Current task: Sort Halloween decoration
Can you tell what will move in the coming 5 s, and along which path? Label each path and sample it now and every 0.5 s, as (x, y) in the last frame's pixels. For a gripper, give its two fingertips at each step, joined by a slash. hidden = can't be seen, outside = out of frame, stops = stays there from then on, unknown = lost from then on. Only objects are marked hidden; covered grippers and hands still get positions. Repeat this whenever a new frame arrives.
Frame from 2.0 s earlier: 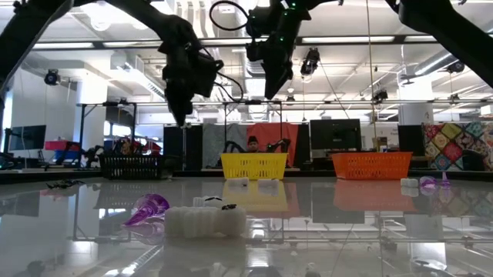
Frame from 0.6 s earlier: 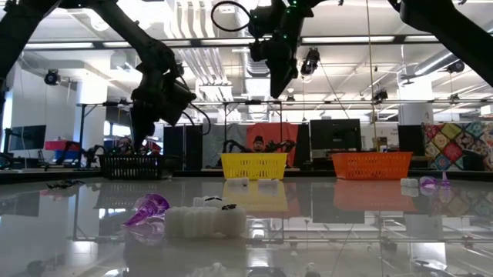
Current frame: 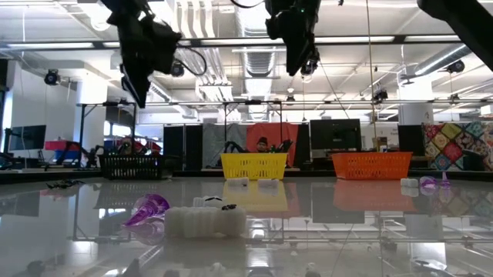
robot's left gripper: (142, 106)/(142, 101) (114, 86)/(111, 77) (66, 78)/(55, 65) (53, 68)/(39, 54) (19, 58)/outside outside outside outside outside outside outside
robot's right gripper: (289, 73)/(291, 76) (282, 63)/(286, 68) (276, 47)/(281, 53) (274, 25)/(280, 34) (275, 15)/(280, 24) (275, 16)/(280, 25) (277, 7)/(281, 18) outside/(286, 4) outside outside outside

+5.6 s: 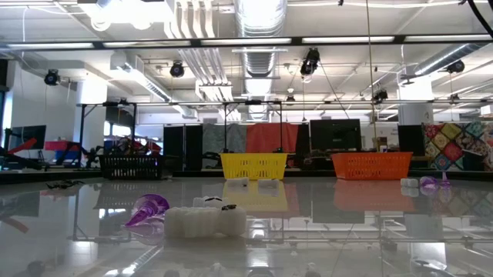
purple plastic decoration: hidden hidden hidden hidden (85, 44) (154, 55) (183, 59) (211, 62) (228, 65) stops
robot's left gripper: outside outside outside outside (82, 38)/(82, 38) (157, 56)/(157, 56) (195, 54)/(195, 54) (220, 52)/(220, 52) (228, 62)/(228, 62) (226, 65)/(226, 65) (226, 61)/(226, 61)
robot's right gripper: outside outside outside outside outside (273, 9)/(279, 14) (264, 38)/(270, 41) (243, 43)/(249, 48) (233, 54)/(239, 61) (228, 67)/(234, 74) (223, 62)/(228, 70)

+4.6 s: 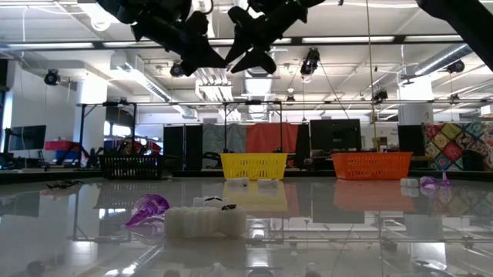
purple plastic decoration: (228, 67) (229, 62) (229, 60) (232, 63) (234, 67) (246, 77) (279, 98) (316, 121) (347, 139) hidden hidden
robot's left gripper: (225, 64)/(225, 64) (227, 59)/(227, 59) (227, 56)/(227, 56) (227, 56)/(227, 56) (227, 58)/(227, 55) (225, 60)/(226, 54) (219, 67)/(218, 61) (197, 75)/(197, 71) (183, 76)/(183, 73) (182, 77)/(182, 73) (179, 79)/(179, 75)
robot's right gripper: (225, 64)/(231, 72) (222, 61)/(227, 69) (222, 61)/(224, 64) (224, 62)/(225, 64) (227, 64)/(228, 65) (236, 71)/(237, 73) (278, 98)/(279, 98) (318, 129)/(318, 129) (348, 139)/(349, 139) (375, 149)/(377, 148) (374, 152)/(375, 151)

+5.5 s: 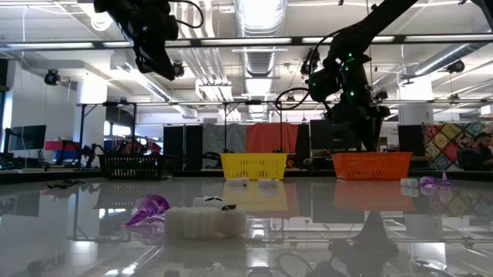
robot's left gripper: (172, 79)/(173, 74) (169, 61)/(169, 56) (164, 65)/(163, 61) (134, 67)/(133, 61) (124, 40)/(123, 31) (119, 37)/(117, 29) (105, 20)/(101, 10) (97, 11)/outside stops
robot's right gripper: (373, 152)/(375, 151) (375, 152)/(377, 151) (375, 151)/(378, 151) (362, 135)/(365, 135) (364, 104)/(367, 105) (377, 94)/(380, 95) (382, 88)/(386, 89) (393, 89)/(397, 90) (390, 86)/(395, 88) stops

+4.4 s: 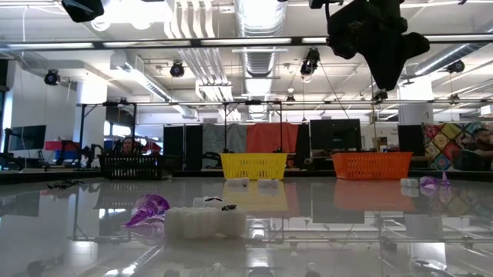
robot's left gripper: (96, 10)/outside (96, 10)/outside (95, 10)/outside (95, 10)/outside (96, 10)/outside (96, 10)/outside (93, 9)/outside (80, 3)/outside (80, 3)/outside (81, 3)/outside (85, 1)/outside
robot's right gripper: (384, 87)/(389, 89) (386, 86)/(392, 88) (388, 85)/(394, 87) (381, 87)/(396, 92) (347, 84)/(365, 94) (303, 74)/(323, 90) (355, 90)/(374, 104) (428, 90)/(444, 96) outside outside outside

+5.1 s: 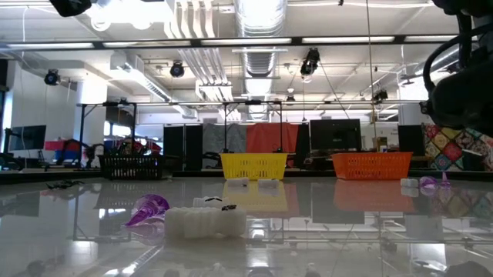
black plastic spider: hidden hidden hidden hidden hidden hidden (281, 136) (275, 146) hidden hidden hidden
robot's left gripper: (85, 2)/outside (85, 1)/outside (85, 1)/outside (85, 1)/outside (90, 10)/(86, 1) (91, 14)/(88, 5) (94, 20)/(92, 12) (95, 21)/(93, 13) (96, 23)/(95, 15) (98, 25)/(98, 17) (64, 39)/(64, 29)
robot's right gripper: outside outside outside outside (367, 128)/(367, 128) (307, 126)/(307, 126) (277, 129)/(277, 129) (275, 145)/(275, 145) (274, 146)/(275, 146) (267, 140)/(273, 143) (260, 104)/(264, 107)

